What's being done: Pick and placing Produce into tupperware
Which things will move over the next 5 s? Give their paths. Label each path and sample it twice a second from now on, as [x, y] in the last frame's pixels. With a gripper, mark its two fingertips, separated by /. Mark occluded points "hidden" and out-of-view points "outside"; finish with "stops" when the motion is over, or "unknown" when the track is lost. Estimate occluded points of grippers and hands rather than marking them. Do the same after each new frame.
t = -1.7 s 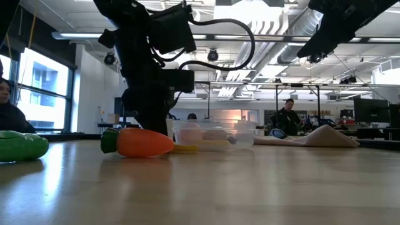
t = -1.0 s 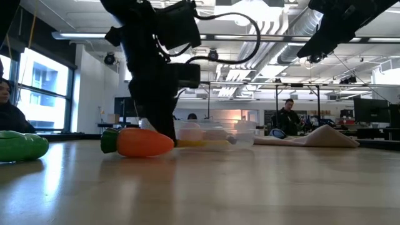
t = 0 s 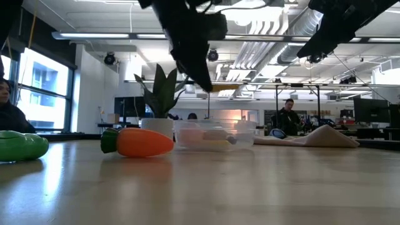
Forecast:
yellow toy banana: [220, 88] [211, 104] [204, 118] [204, 122] [201, 130] [197, 139] [196, 141] stops
clear plastic container: [214, 135] [214, 135] [214, 135] [214, 135] [209, 135] [205, 135] stops
robot's left gripper: [209, 89]/[209, 88] [198, 108]/[198, 108] [193, 119]/[193, 119] [194, 118]/[194, 118] [192, 129]/[192, 129] [192, 130]/[192, 130] [191, 130]/[192, 130] [191, 130]/[191, 130] [191, 130]/[191, 130] [190, 126]/[191, 124] [181, 92]/[181, 87]

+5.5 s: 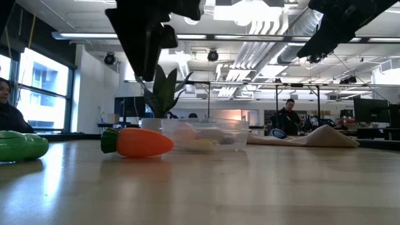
orange toy carrot: [138, 142] [138, 142] [138, 142] [138, 142] [138, 142] [138, 142] [138, 142] [138, 142] [138, 142] [138, 142] [161, 103]
robot's left gripper: [151, 81]/[145, 78] [129, 115]/[121, 116] [141, 124]/[135, 126] [148, 124]/[143, 125] [149, 124]/[144, 125] [148, 127]/[139, 130] [149, 135]/[140, 143] [148, 143]/[140, 153] [147, 144]/[141, 151] [146, 144]/[141, 150] [159, 112]/[156, 116]

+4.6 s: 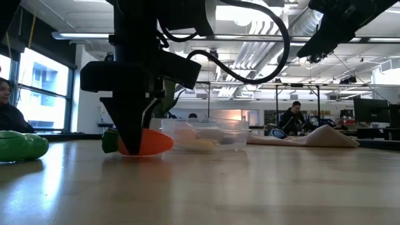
orange toy carrot: [138, 142] [166, 93] [212, 52] [207, 78] [202, 103] [198, 124] [197, 126] [197, 126] [196, 130] [194, 136] [194, 136]
robot's left gripper: [146, 144]/[141, 149] [168, 99]/[165, 102] [210, 59]/[212, 54] [204, 104]/[206, 101] [203, 117]/[204, 117] [196, 125]/[198, 126] [195, 126]/[197, 127] [195, 126]/[197, 127] [195, 126]/[197, 127] [193, 121]/[197, 118] [164, 80]/[164, 73]

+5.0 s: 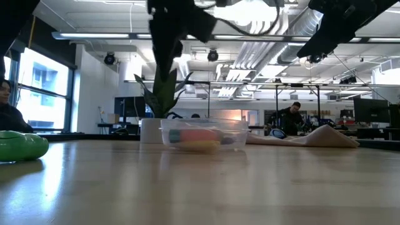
robot's left gripper: [164, 80]/[164, 73] [125, 54]/[123, 53] [65, 91]/[61, 87] [48, 111]/[37, 108] [49, 103]/[32, 102] [45, 126]/[29, 130] [43, 141]/[26, 147] [46, 146]/[29, 152] [45, 146]/[28, 153] [44, 146]/[28, 153] [39, 149]/[31, 152]

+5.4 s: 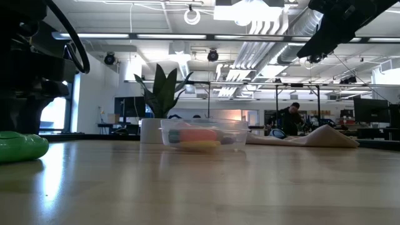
dark red toy cherry: hidden hidden [99, 75] [137, 94] [176, 113] [199, 126] [199, 127] hidden hidden hidden hidden
robot's left gripper: [39, 149]/[30, 152] [44, 144]/[36, 147] [104, 83]/[100, 84] [185, 45]/[185, 42] [199, 104]/[201, 103] [196, 120]/[197, 121] [195, 120]/[197, 121] [192, 113]/[195, 111] [129, 62]/[121, 56] [52, 53]/[61, 53] [22, 70]/[45, 70]

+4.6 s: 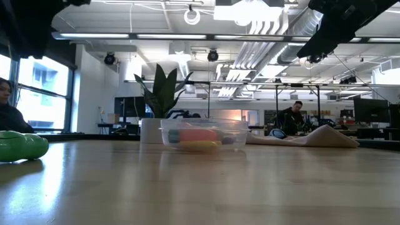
green toy pea pod: [15, 146] [15, 146] [15, 146] [17, 146] [19, 147] [22, 147] [20, 147] [20, 147] [22, 147] [41, 148] [51, 151]
robot's left gripper: [36, 60]/[48, 61] [27, 70]/[52, 68] [25, 86]/[52, 82] [12, 115]/[45, 112] [10, 135]/[43, 132] [28, 141]/[59, 138] [11, 161]/[42, 162] [12, 161]/[44, 162] [20, 161]/[41, 162] [63, 142]/[84, 139] [95, 126]/[113, 120]

